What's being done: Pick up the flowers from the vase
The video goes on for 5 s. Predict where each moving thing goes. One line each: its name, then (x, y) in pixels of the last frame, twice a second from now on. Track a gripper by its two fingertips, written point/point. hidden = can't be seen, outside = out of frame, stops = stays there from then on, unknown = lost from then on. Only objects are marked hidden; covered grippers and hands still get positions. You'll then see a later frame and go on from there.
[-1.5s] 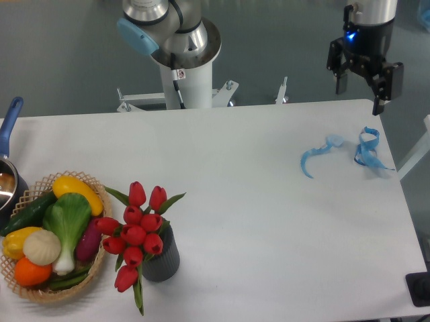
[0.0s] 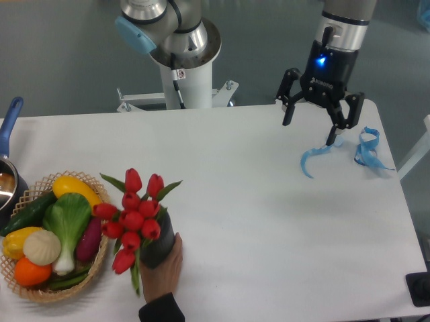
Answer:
red tulip bouquet: (136, 221) (143, 207) (143, 207) (143, 207) (143, 207) (139, 207) (134, 204) (136, 205) (136, 190) (156, 155) (226, 131)
dark gray ribbed vase: (154, 235) (157, 223) (157, 223) (157, 223) (157, 223) (155, 224) stops
gripper: (327, 142)/(287, 124) (286, 170)/(246, 148) (232, 201)/(196, 175) (198, 218)/(168, 188) (179, 215)/(152, 183) (154, 217)/(130, 183) (146, 217)/(133, 198) (146, 214)/(135, 201) (144, 202)/(130, 188) (143, 168)/(126, 153) (258, 152)/(237, 140)

